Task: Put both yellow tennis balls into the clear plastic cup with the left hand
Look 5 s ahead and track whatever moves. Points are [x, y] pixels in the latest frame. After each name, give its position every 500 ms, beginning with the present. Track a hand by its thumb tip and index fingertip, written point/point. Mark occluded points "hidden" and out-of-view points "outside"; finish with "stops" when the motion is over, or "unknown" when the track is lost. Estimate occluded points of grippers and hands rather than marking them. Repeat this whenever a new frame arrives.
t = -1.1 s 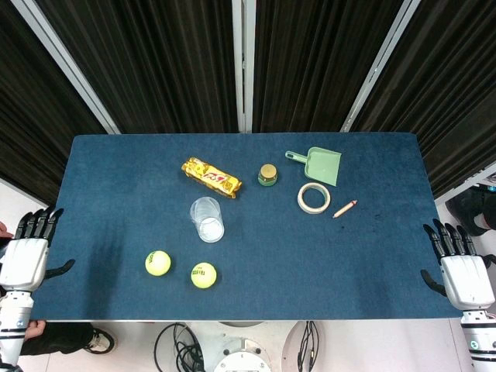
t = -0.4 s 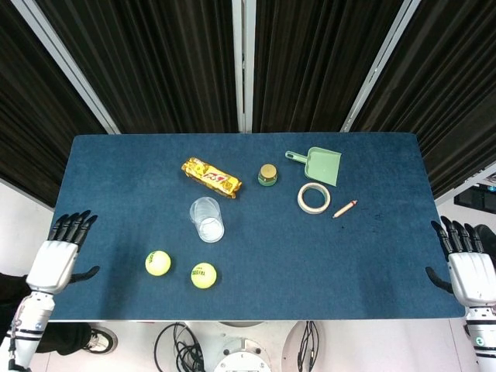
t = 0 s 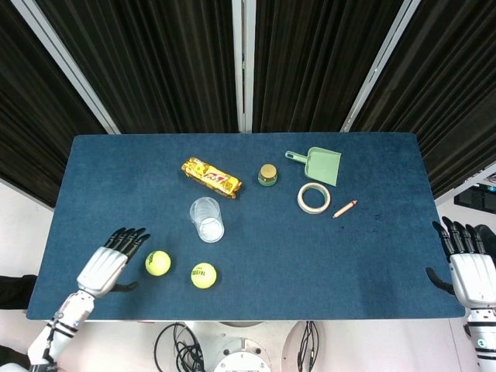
yellow tennis ball: [158, 263] [158, 263] [157, 263] [153, 250] [150, 222] [179, 203] [195, 203] [200, 205] [202, 209] [207, 228] [206, 227]
left robot hand: [137, 284]/[150, 235] [147, 284]/[165, 239] [149, 281]/[164, 251] [149, 265]/[159, 237] [149, 237]/[154, 208] [177, 218]/[183, 188] [193, 218]/[199, 188] [197, 219]/[205, 186] [195, 220]/[207, 180] [191, 224]/[202, 183] [180, 287]/[194, 262]

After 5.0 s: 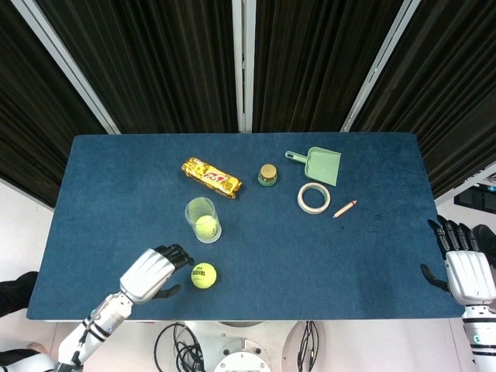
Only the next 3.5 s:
yellow tennis ball: [204, 275] [204, 275] [203, 275] [196, 263] [181, 221] [193, 209] [202, 217] [205, 221]
left robot hand: [180, 287]/[194, 262] [189, 292]/[215, 257] [198, 292]/[220, 267] [193, 277]/[208, 253] [183, 236]/[192, 210] [196, 225]/[204, 198] [195, 223]/[204, 185] [167, 224]/[174, 187]

